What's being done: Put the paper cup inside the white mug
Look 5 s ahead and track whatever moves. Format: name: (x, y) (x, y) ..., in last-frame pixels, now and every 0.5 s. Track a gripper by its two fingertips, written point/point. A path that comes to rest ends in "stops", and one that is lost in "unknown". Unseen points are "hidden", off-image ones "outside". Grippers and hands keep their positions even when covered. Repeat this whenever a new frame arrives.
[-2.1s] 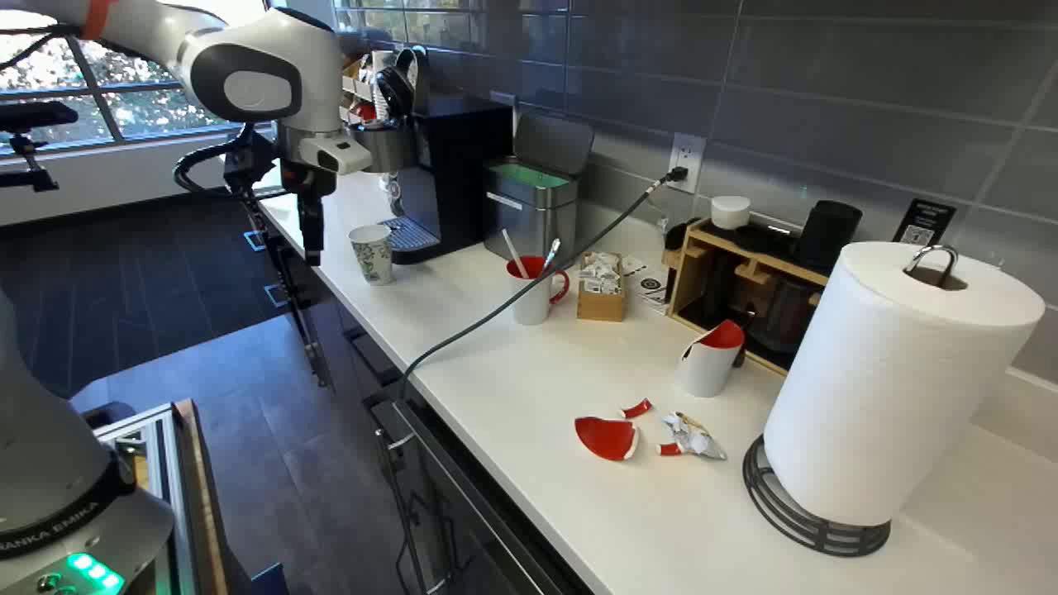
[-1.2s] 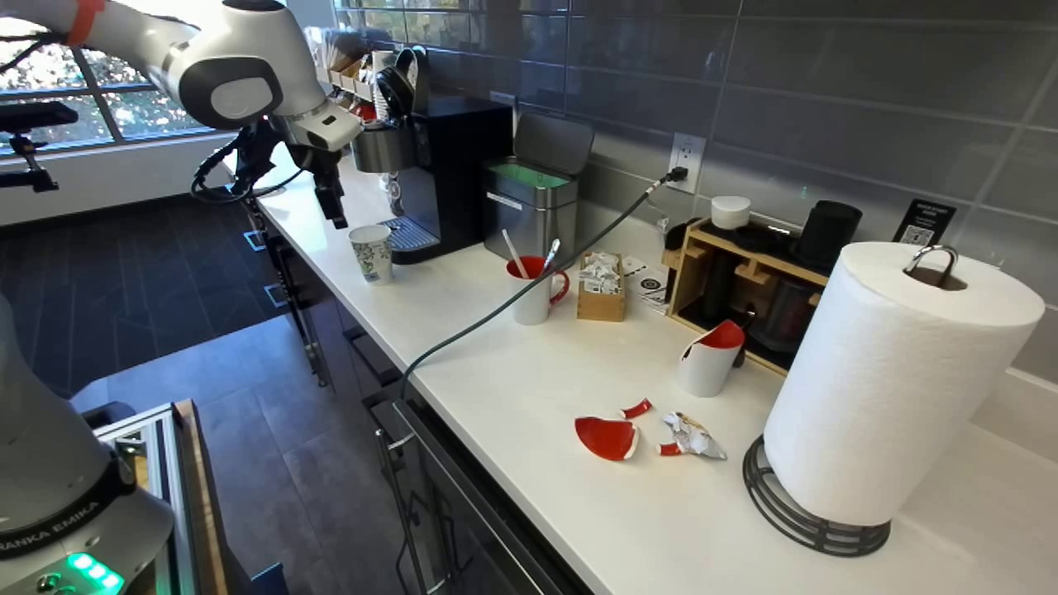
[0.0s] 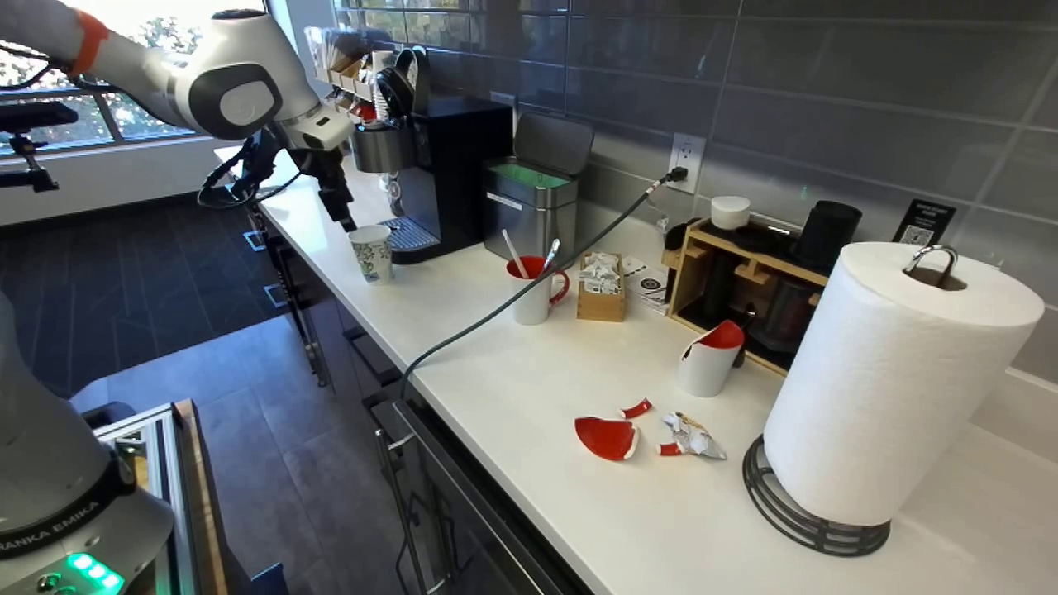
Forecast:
patterned paper cup: (372, 255) (372, 255) (372, 255) (372, 255) (374, 253) (378, 251) (382, 248) (396, 233) (413, 220) (446, 192) (477, 168)
gripper: (353, 229)/(349, 204) (363, 230)/(361, 209) (372, 240)/(372, 217) (377, 243)/(377, 220) (385, 253)/(386, 235) (383, 261)/(383, 246) (379, 253)/(379, 251) (375, 230)/(375, 229) (401, 220)/(402, 219) (414, 211)/(415, 210) (461, 162)/(462, 160)

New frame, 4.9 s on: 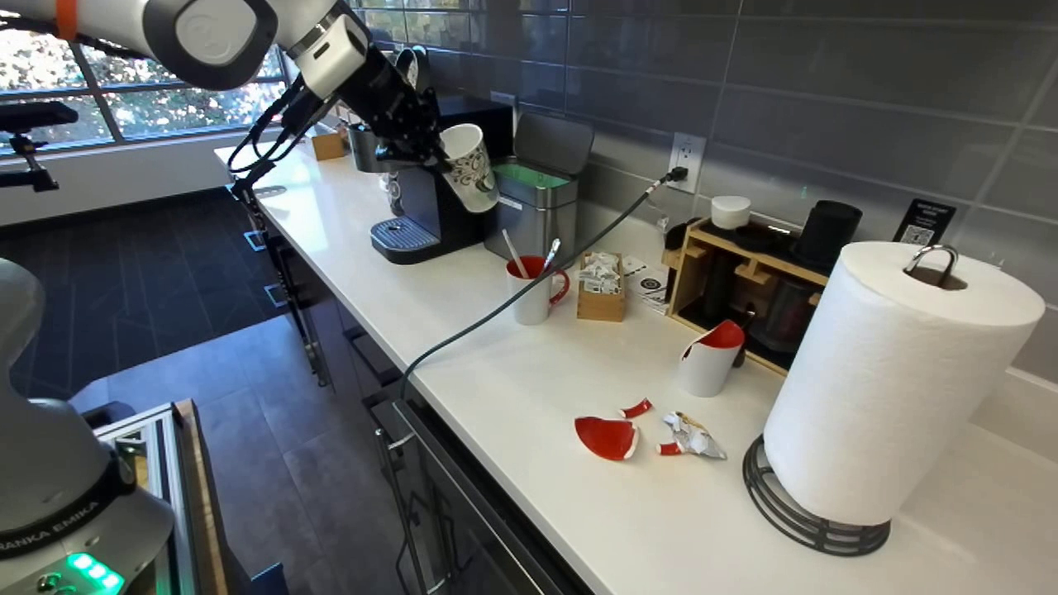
patterned paper cup: (469, 169) (494, 167) (493, 193) (502, 196) (523, 179) (545, 204) (550, 221) (547, 222) (539, 221) (533, 216) (526, 209)
gripper: (449, 172)/(449, 170) (472, 161)/(473, 160) (479, 185)/(480, 184) (490, 192)/(492, 191) (508, 174)/(509, 172) (531, 197)/(532, 196) (536, 222)/(537, 221) (528, 217)/(530, 216) (520, 220)/(522, 219) (516, 207)/(517, 206) (507, 203)/(509, 202)

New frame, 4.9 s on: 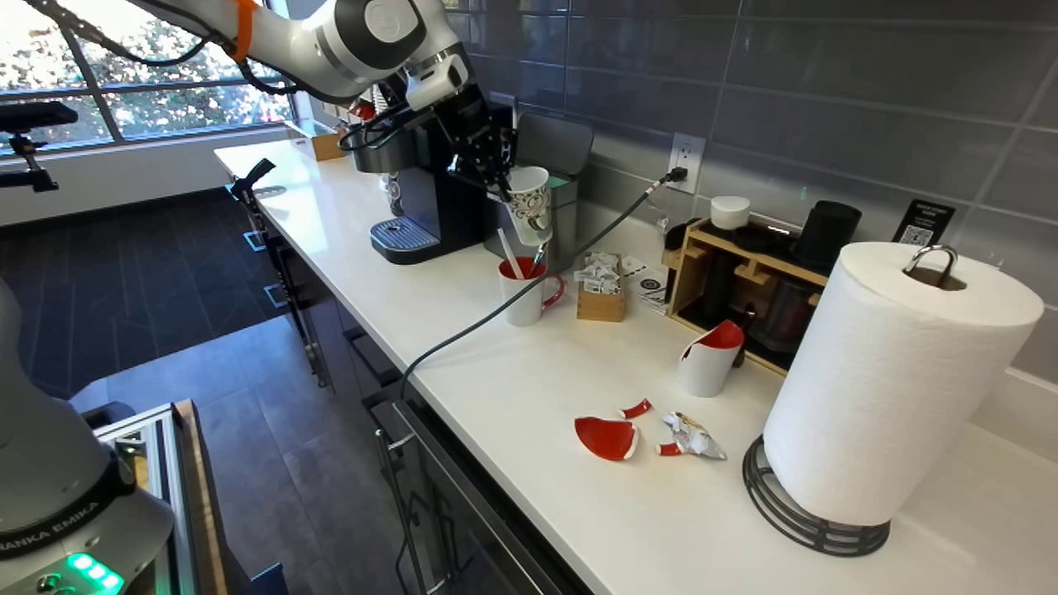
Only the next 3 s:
patterned paper cup: (529, 205) (512, 227) (507, 231) (516, 231) (518, 236) (516, 243) (514, 250)
gripper: (510, 200)/(511, 199) (490, 221)/(491, 220) (487, 224)/(489, 223) (497, 223)/(499, 222) (506, 228)/(508, 227) (497, 237)/(518, 225) (482, 228)/(523, 207)

